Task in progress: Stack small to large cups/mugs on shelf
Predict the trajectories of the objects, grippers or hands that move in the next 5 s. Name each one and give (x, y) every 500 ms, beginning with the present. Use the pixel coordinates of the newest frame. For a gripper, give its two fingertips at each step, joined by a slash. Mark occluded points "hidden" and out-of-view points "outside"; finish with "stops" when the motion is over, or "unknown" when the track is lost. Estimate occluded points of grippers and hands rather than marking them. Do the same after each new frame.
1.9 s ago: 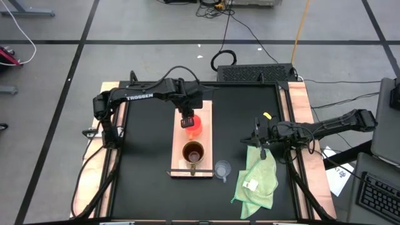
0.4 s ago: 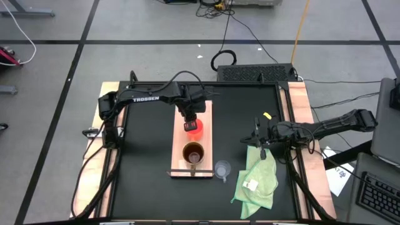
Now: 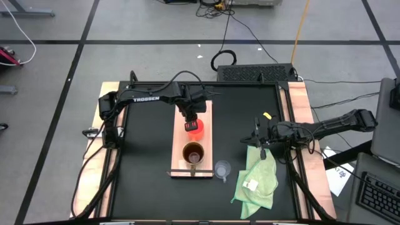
left gripper: (194, 124)/(194, 121) (194, 124)/(194, 121) (193, 128)/(193, 120) (194, 126)/(194, 119) (192, 119)/(192, 112) (174, 112)/(174, 109) (164, 114)/(164, 113) (164, 125)/(164, 124) (165, 130)/(165, 129) stops
right gripper: (240, 141)/(240, 140) (240, 141)/(240, 140) (240, 141)/(240, 140) (240, 142)/(240, 141) (241, 142)/(241, 141) (241, 142)/(241, 141) (243, 145)/(243, 144) (246, 147)/(246, 145) (242, 142)/(242, 141) (233, 145)/(233, 144) (228, 157)/(227, 153)

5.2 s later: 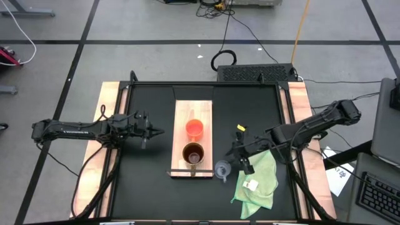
right gripper: (227, 161)/(224, 155) (226, 165)/(222, 154) (225, 165)/(221, 154) (224, 166)/(221, 154) (224, 164)/(220, 154) (222, 157)/(217, 147) (221, 150)/(215, 140) (222, 154)/(215, 144) (223, 160)/(217, 151) (224, 166)/(218, 157) (224, 166)/(219, 160)

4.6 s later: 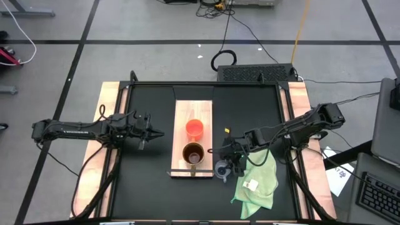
clear plastic cup: (223, 170) (223, 170) (223, 170) (223, 170) (227, 164) (231, 152) (226, 133) (226, 124) (228, 117) (224, 107) (213, 98)
right gripper: (224, 167)/(218, 159) (224, 166)/(219, 160) (224, 166)/(220, 161) (224, 165)/(221, 162) (226, 157)/(225, 154) (230, 144)/(229, 141) (227, 125)/(227, 122) (229, 116)/(229, 114) (232, 109)/(232, 107) (227, 100)/(227, 98) (215, 90)/(214, 88)

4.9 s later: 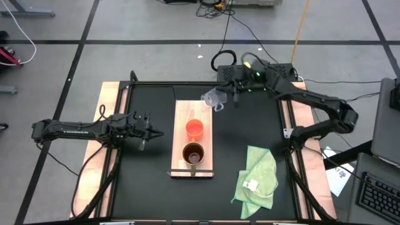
clear plastic cup: (214, 98) (208, 98) (202, 97) (197, 99) (194, 101) (195, 104) (196, 106) (196, 108) (195, 109) stops
right gripper: (216, 90)/(216, 88) (209, 91)/(208, 88) (201, 91)/(201, 88) (196, 93)/(196, 90) (193, 96)/(193, 92) (194, 97)/(194, 94) (196, 99)/(195, 96) (195, 101)/(194, 98) (195, 103)/(194, 100) stops

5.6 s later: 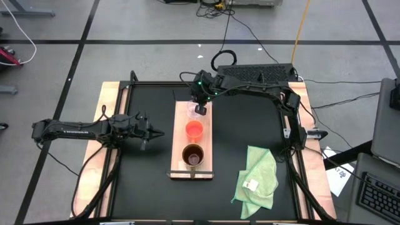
left gripper: (164, 134)/(164, 133) (164, 134)/(164, 133) (164, 135)/(164, 134) (164, 135)/(164, 134) (164, 136)/(164, 134) (164, 135)/(164, 134) (164, 135)/(164, 133) (164, 134)/(164, 133) (164, 132)/(164, 131) (158, 126)/(158, 125) (154, 127)/(154, 126)
right gripper: (194, 106)/(193, 103) (198, 108)/(195, 103) (198, 110)/(194, 103) (197, 112)/(192, 103) (197, 112)/(192, 104) (197, 112)/(192, 104) (197, 112)/(192, 104) (198, 111)/(193, 103) (202, 104)/(198, 96) (226, 113)/(225, 110) (244, 124)/(244, 122)

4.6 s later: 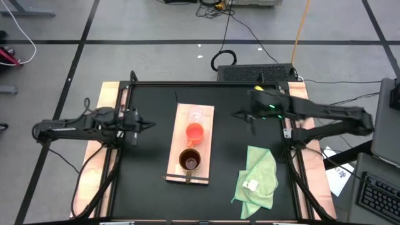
left gripper: (156, 124)/(156, 123) (153, 128)/(153, 127) (157, 132)/(157, 131) stops
right gripper: (231, 116)/(231, 114) (247, 126)/(247, 124) (247, 129)/(247, 128) stops

